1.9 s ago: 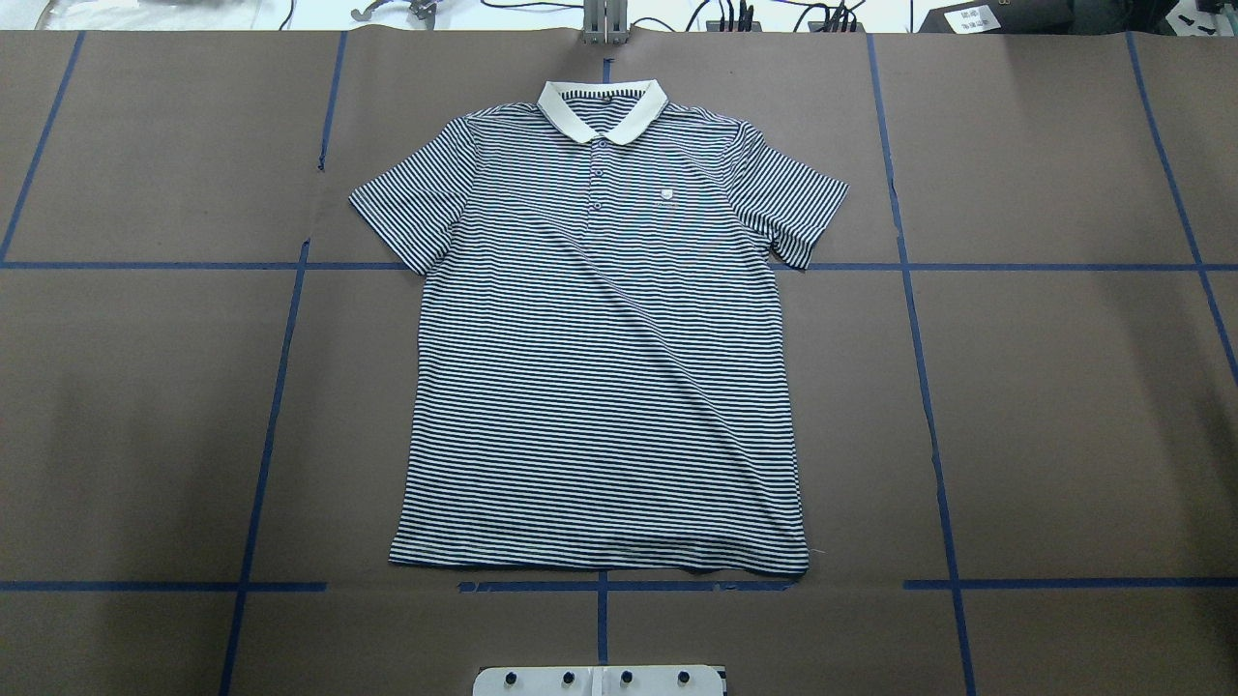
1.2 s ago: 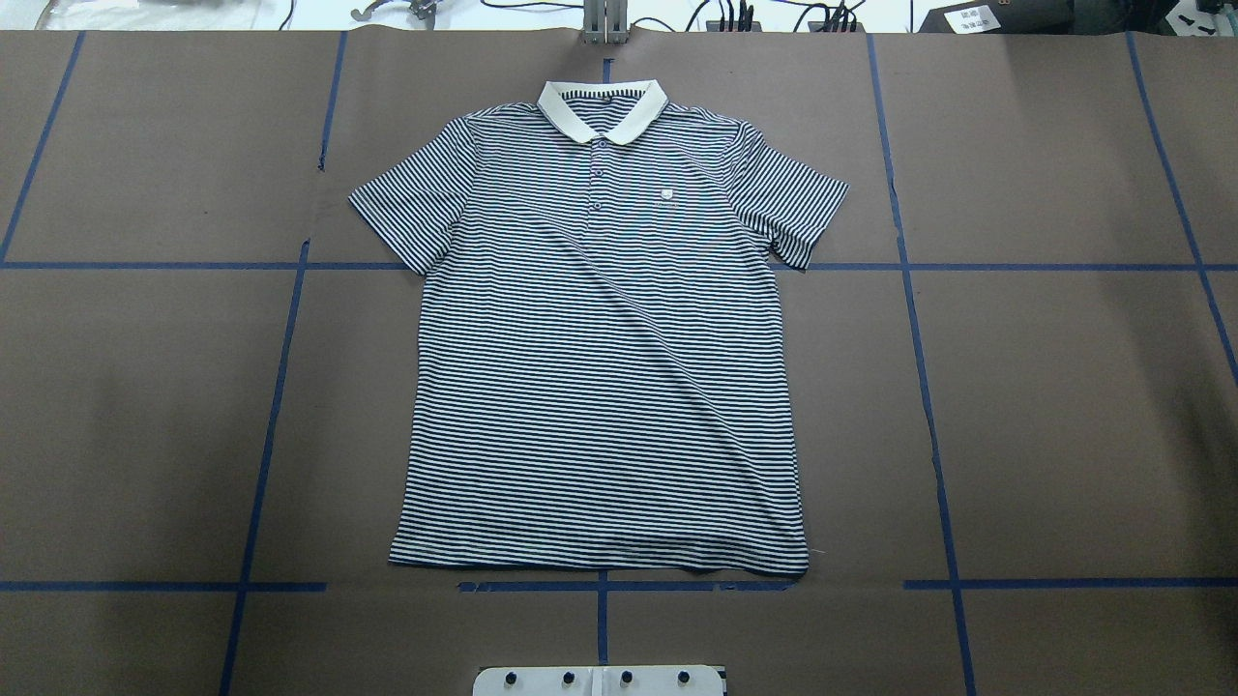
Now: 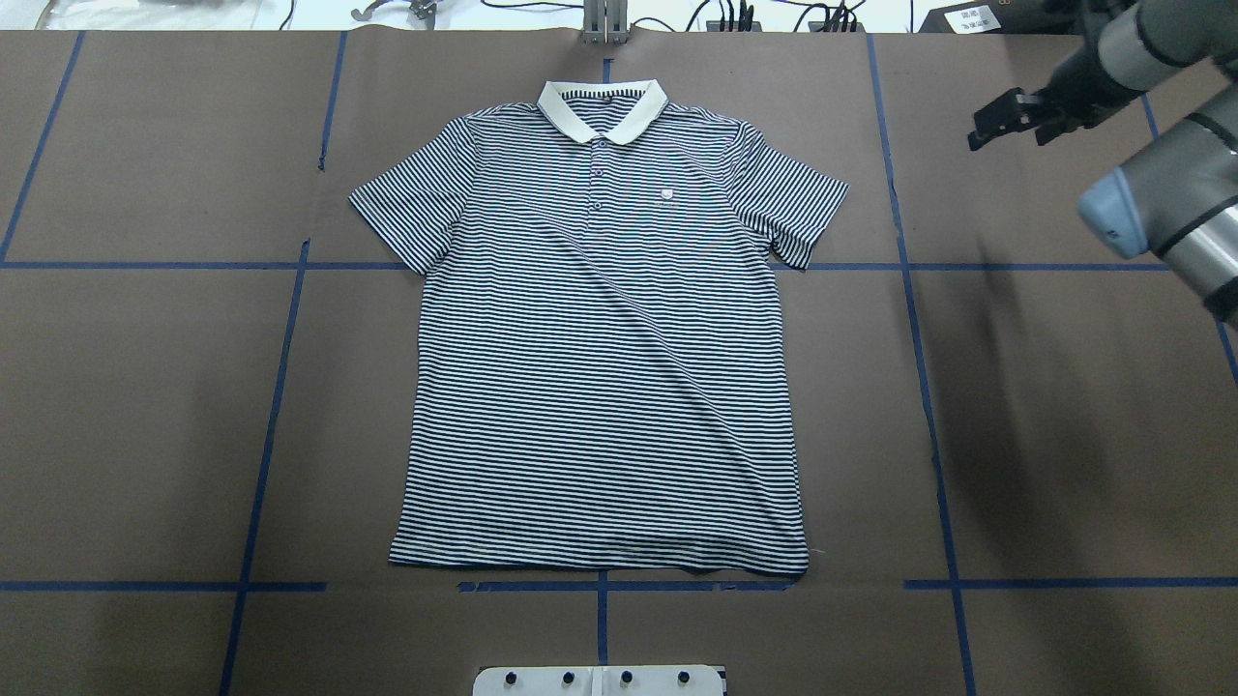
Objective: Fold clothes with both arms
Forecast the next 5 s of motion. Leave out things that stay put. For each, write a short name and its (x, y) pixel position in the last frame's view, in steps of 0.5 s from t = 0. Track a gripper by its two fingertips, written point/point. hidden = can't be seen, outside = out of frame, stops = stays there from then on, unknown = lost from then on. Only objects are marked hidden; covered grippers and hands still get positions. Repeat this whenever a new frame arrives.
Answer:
robot's right gripper: (972, 147)/(1034, 143) (867, 144)/(929, 152) (837, 172)/(890, 178) (824, 179)/(866, 183) (834, 187)/(853, 189) (826, 179)/(826, 179) (755, 187)/(755, 187) (683, 183)/(683, 183) (685, 174)/(686, 174) (674, 157)/(715, 171) (649, 135)/(712, 158)

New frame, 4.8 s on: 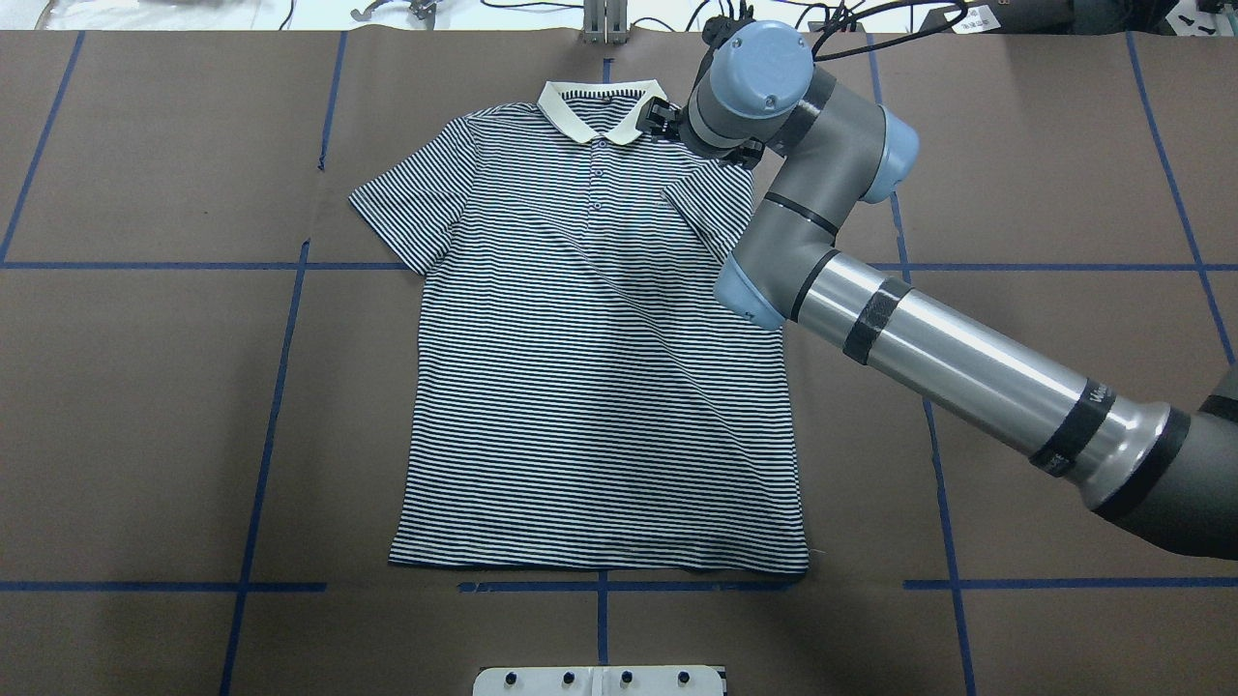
robot's left gripper: outside (86, 126)/(146, 136) (297, 189)/(355, 180) (356, 202)/(396, 199) (328, 194)/(367, 192) (331, 196)/(370, 195) (341, 203)/(375, 202) (366, 203)/(374, 202) (414, 181)/(415, 181) (478, 179)/(479, 179) (488, 185)/(491, 185)
robot's right gripper: (657, 138)/(718, 160) (675, 150)/(739, 173) (794, 148)/(857, 170) (823, 145)/(886, 167) (819, 146)/(882, 168) (817, 143)/(880, 165) (817, 142)/(880, 164) (814, 139)/(878, 162) (814, 139)/(877, 162) (816, 144)/(879, 166) (811, 152)/(874, 175)

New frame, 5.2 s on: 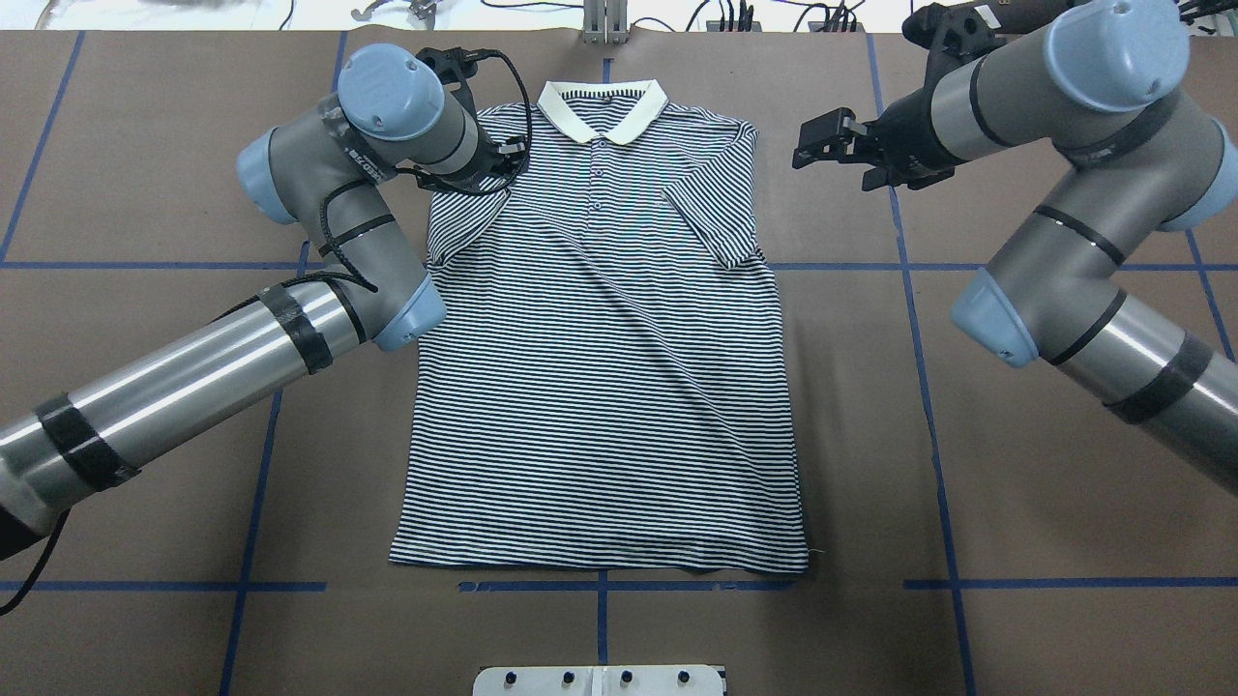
robot's left gripper: (484, 186)/(508, 180) (459, 204)/(511, 191) (480, 272)/(532, 266) (469, 304)/(518, 302) (468, 307)/(516, 305) (471, 312)/(520, 311) (473, 313)/(521, 312) (475, 312)/(523, 310) (477, 318)/(526, 313) (440, 464)/(490, 457) (417, 517)/(469, 510)
robot's right gripper: (794, 163)/(858, 184) (772, 260)/(834, 288) (852, 443)/(910, 486) (802, 511)/(860, 562) (762, 516)/(816, 566) (774, 511)/(826, 556) (778, 528)/(818, 564) (796, 553)/(797, 554) (801, 550)/(801, 551) stops

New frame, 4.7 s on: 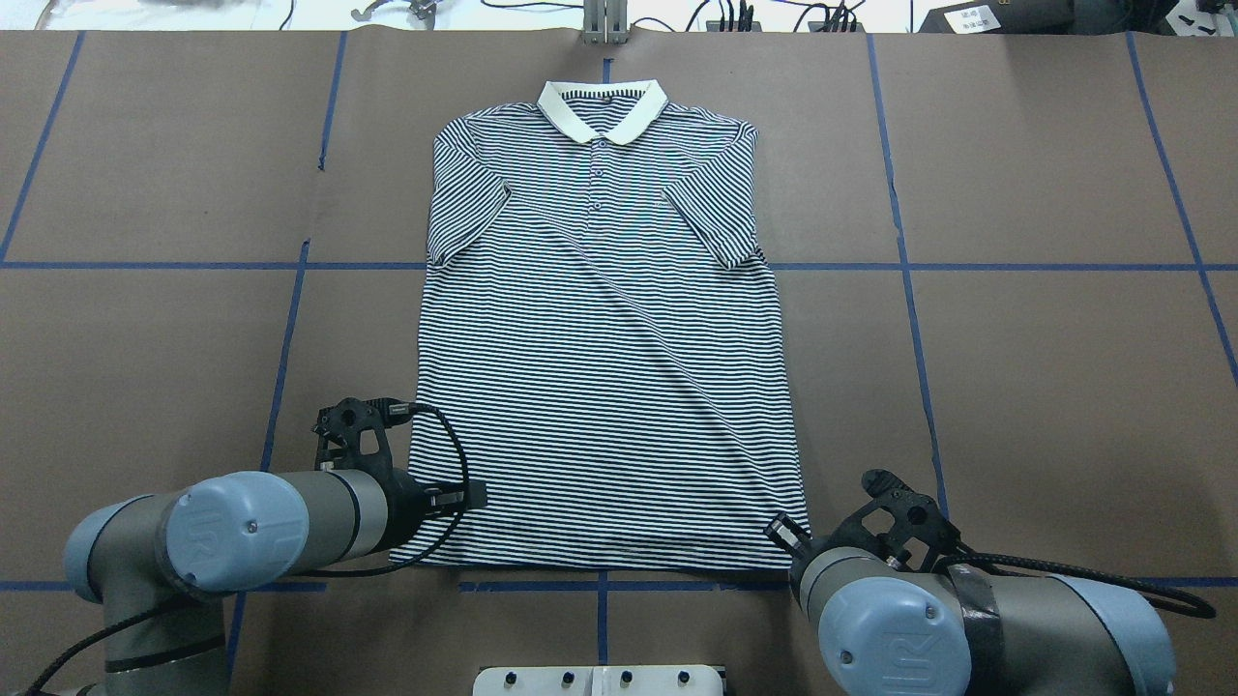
striped polo shirt: (600, 336) (600, 336) (600, 336) (600, 336) (600, 336) (600, 337) (604, 371) (607, 400) (604, 353) (600, 283) (600, 269)
robot's left gripper: (432, 497)/(483, 490) (408, 520)/(462, 514) (393, 528)/(447, 521) (381, 545)/(436, 536) (388, 552)/(429, 545) (414, 550)/(416, 549) (427, 592)/(430, 592) (423, 628)/(426, 627) (454, 447)/(456, 446) (429, 225)/(431, 225) (417, 166)/(419, 165)
robot's right gripper: (808, 550)/(808, 550) (805, 551)/(805, 551) (803, 554)/(804, 554) (802, 556)/(803, 557) (802, 557)/(803, 558) (801, 557)/(802, 557) (807, 588)/(808, 589) (818, 621)/(819, 622) (805, 485)/(805, 486) (785, 321)/(785, 322) (790, 234)/(791, 235)

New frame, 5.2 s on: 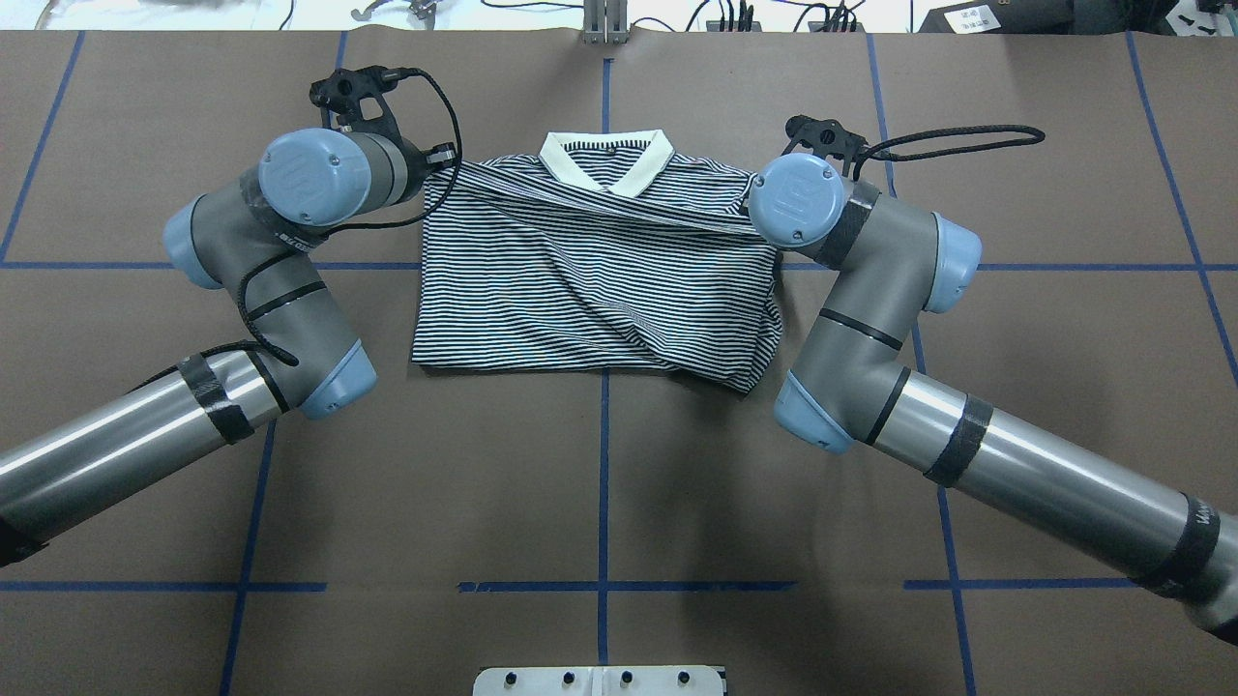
robot's left gripper: (430, 166)/(431, 166) (438, 175)/(440, 174) (441, 173)/(443, 173) (435, 165)/(437, 165) (425, 165)/(427, 164) (413, 166)/(414, 166) (411, 175)/(413, 174) (416, 178)/(418, 178) (416, 185)/(421, 185) (414, 186)/(437, 182) (424, 171)/(451, 166)
robot's right gripper: (790, 227)/(790, 227) (784, 225)/(784, 225) (771, 213)/(772, 213) (766, 188)/(766, 188) (775, 167)/(776, 167) (777, 179)/(778, 179) (773, 181)/(773, 181) (776, 184)/(776, 184) (767, 183)/(770, 184) (753, 176)/(773, 182) (733, 153)/(783, 174)

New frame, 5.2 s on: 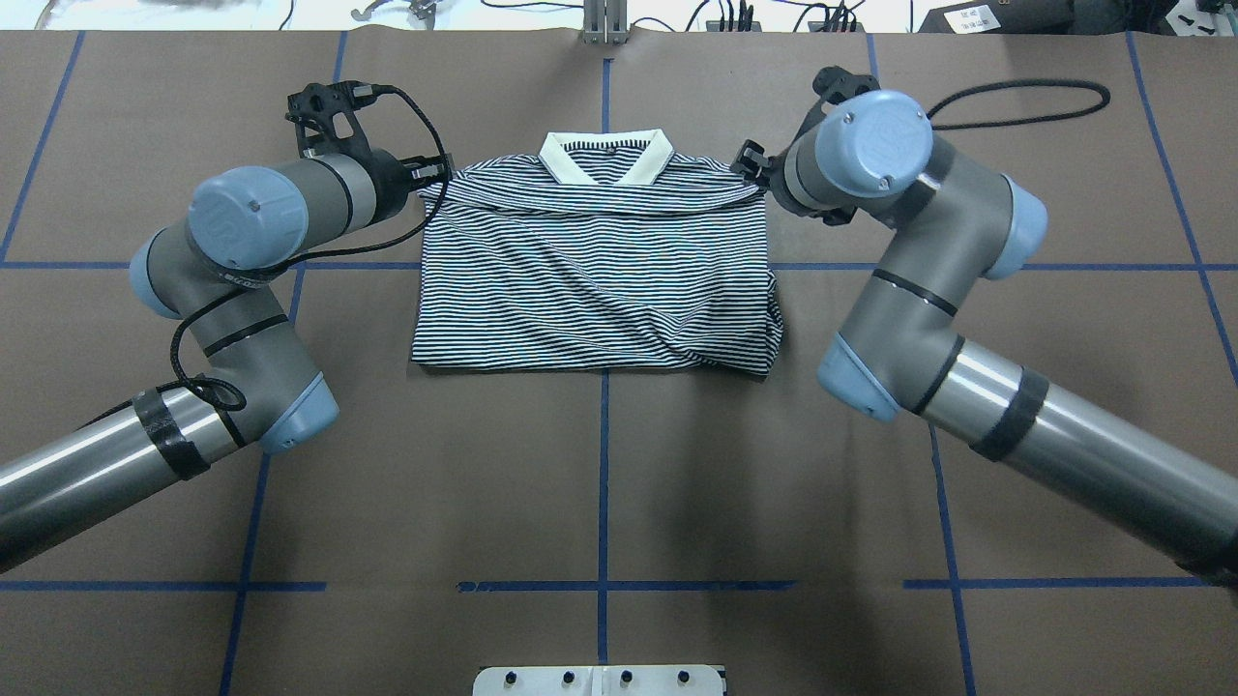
striped polo shirt: (598, 259) (598, 259) (598, 259) (598, 259) (598, 259) (598, 262) (615, 304) (649, 384) (677, 459) (685, 489) (685, 489)
robot's left gripper: (425, 169)/(452, 164) (423, 169)/(450, 163) (416, 171)/(445, 165) (414, 171)/(444, 164) (414, 171)/(443, 164) (417, 172)/(446, 164) (421, 170)/(450, 162) (449, 178)/(477, 170) (485, 237)/(512, 229) (451, 302)/(480, 292) (426, 349)/(462, 333)
robot's right gripper: (748, 181)/(798, 208) (739, 279)/(785, 315) (744, 320)/(788, 354) (740, 340)/(776, 367) (756, 359)/(772, 371) (770, 371)/(771, 372) (792, 410)/(792, 410) (796, 526)/(797, 527) (785, 693)/(786, 694) (797, 678)/outside (796, 510)/(882, 545)

